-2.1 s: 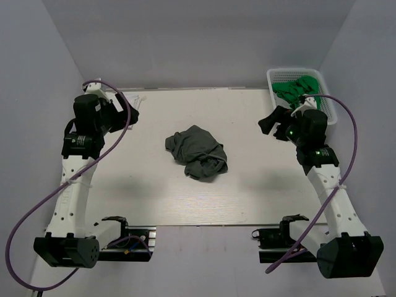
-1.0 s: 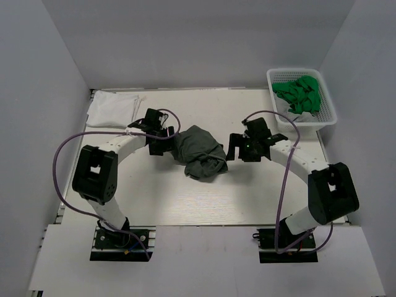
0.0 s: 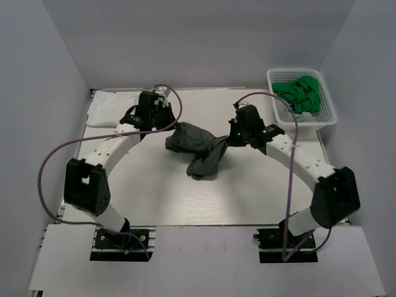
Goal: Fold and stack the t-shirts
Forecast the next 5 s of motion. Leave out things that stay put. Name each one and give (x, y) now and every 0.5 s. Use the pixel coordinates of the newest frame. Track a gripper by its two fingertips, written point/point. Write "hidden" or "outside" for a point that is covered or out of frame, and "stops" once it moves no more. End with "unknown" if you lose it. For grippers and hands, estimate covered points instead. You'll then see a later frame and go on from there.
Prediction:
dark grey t-shirt: (199, 148) (200, 116) (201, 125) (202, 149) (204, 163) (207, 170) (207, 170) (207, 170) (210, 169) (215, 166) (216, 166)
robot's left gripper: (179, 125)/(179, 125) (148, 79)/(148, 79) (107, 74)/(107, 74) (138, 55)/(138, 55) (164, 114)/(182, 110) (152, 130)/(171, 124) (160, 183)/(177, 175) (155, 194)/(172, 185) (147, 191)/(164, 181) (139, 177)/(157, 169) (163, 181)/(182, 176)
robot's right gripper: (229, 141)/(229, 141) (267, 101)/(267, 101) (285, 103)/(285, 103) (275, 86)/(275, 86) (247, 119)/(259, 119) (238, 126)/(256, 126) (229, 143)/(245, 144) (224, 156)/(240, 157) (231, 157)/(248, 159) (237, 155)/(254, 158) (237, 155)/(254, 158)

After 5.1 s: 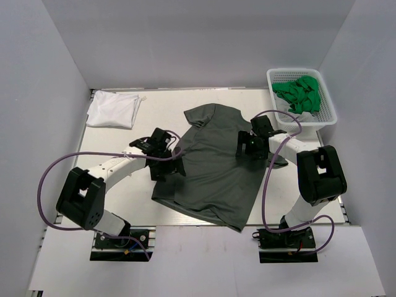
dark grey t-shirt: (216, 166) (216, 166) (217, 164) (219, 164) (219, 164) (219, 164) (219, 164) (219, 164) (218, 162) (213, 158) (211, 150)
robot's left gripper: (167, 180)/(185, 175) (170, 190)/(189, 184) (144, 189)/(163, 182) (150, 176)/(170, 171) (161, 186)/(174, 184) (167, 190)/(175, 190) (171, 184)/(176, 183) (173, 184)/(173, 184) (163, 160)/(163, 160) (152, 157)/(152, 157) (165, 132)/(165, 132)
robot's right gripper: (237, 155)/(254, 158) (239, 155)/(256, 158) (242, 154)/(259, 158) (242, 156)/(259, 158) (242, 156)/(259, 158) (242, 156)/(260, 158) (242, 156)/(260, 158) (243, 156)/(260, 158) (245, 156)/(262, 158) (239, 151)/(256, 153) (236, 135)/(254, 133)

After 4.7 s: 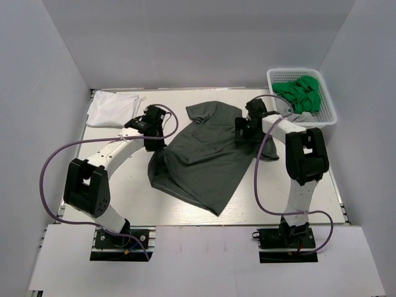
dark grey t-shirt: (210, 156) (212, 148) (212, 148) (212, 147) (211, 146) (210, 144) (209, 145) (209, 145) (209, 145) (211, 142) (214, 135)
robot's left gripper: (159, 149)/(159, 149) (164, 134)/(164, 134) (165, 140)/(165, 140) (165, 142)/(165, 142) (166, 142)/(166, 142) (163, 141)/(163, 141) (161, 142)/(161, 142) (160, 143)/(160, 143) (159, 143)/(159, 143) (158, 143)/(158, 143) (154, 130)/(154, 130)
robot's right gripper: (237, 142)/(253, 143) (223, 152)/(241, 147) (211, 209)/(224, 196) (208, 207)/(217, 198) (210, 196)/(210, 196) (200, 176)/(202, 175) (194, 170)/(203, 163) (185, 168)/(197, 163) (190, 171)/(199, 167) (213, 178)/(213, 178) (226, 145)/(226, 145)

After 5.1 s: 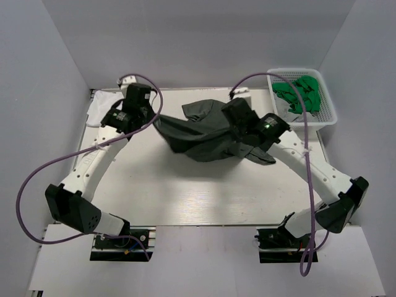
dark grey t-shirt: (214, 133) (197, 103) (197, 105) (197, 117) (206, 104) (200, 70) (203, 133) (205, 148) stops
robot's left gripper: (149, 114)/(149, 114) (111, 45)/(111, 45) (77, 45)/(77, 45) (105, 31)/(105, 31) (150, 32)/(150, 32) (130, 47)/(130, 47) (147, 178)/(153, 175) (140, 172)/(160, 161) (168, 161)/(184, 153) (168, 160)/(184, 153) (165, 169)/(182, 161)
robot's right gripper: (239, 132)/(239, 132) (274, 74)/(274, 74) (327, 69)/(327, 69) (291, 49)/(291, 49) (277, 22)/(277, 22) (275, 54)/(275, 54) (249, 176)/(266, 177) (241, 171)/(259, 173) (239, 197)/(256, 201) (237, 184)/(254, 188) (226, 128)/(244, 130)

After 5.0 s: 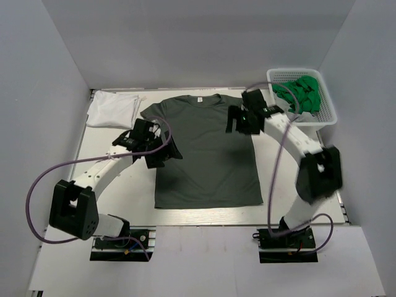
dark grey t-shirt: (205, 148) (205, 148) (209, 156) (213, 160) (216, 160) (216, 160) (213, 146) (210, 140) stops
robot's left gripper: (165, 165)/(182, 157) (163, 195)/(180, 184) (145, 173)/(162, 163) (158, 126)/(174, 120) (148, 124)/(166, 118) (151, 148)/(168, 141) (151, 130)/(167, 123) (144, 119)/(160, 112) (140, 169)/(157, 160) (138, 175)/(156, 165) (138, 176)/(156, 167)
robot's right gripper: (227, 131)/(245, 133) (225, 121)/(241, 122) (237, 152)/(254, 155) (229, 188)/(246, 189) (231, 147)/(250, 149) (238, 137)/(255, 140) (234, 127)/(251, 129) (231, 123)/(249, 123) (227, 191)/(245, 189) stops

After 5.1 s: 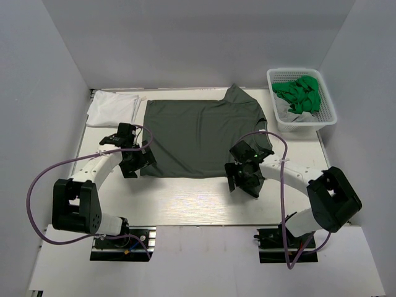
dark grey t-shirt: (209, 139) (209, 139) (210, 141) (211, 146) (212, 147) (213, 147) (213, 147) (213, 149) stops
robot's left gripper: (138, 176)/(156, 167) (138, 176)/(156, 167) (138, 177)/(156, 168) (159, 149)/(175, 140) (236, 135)/(248, 134) (257, 151)/(264, 149) (259, 156)/(266, 153) (258, 155)/(268, 153) (255, 157)/(265, 155) (247, 143)/(259, 143) (178, 119)/(195, 116)
robot's right gripper: (231, 190)/(246, 188) (238, 190)/(238, 190) (242, 184)/(242, 184) (248, 197)/(248, 197) (243, 198)/(243, 198) (242, 200)/(242, 200) (241, 201)/(241, 201) (235, 214)/(235, 214) (225, 214)/(242, 207) (231, 184)/(251, 182) (238, 154)/(257, 157)

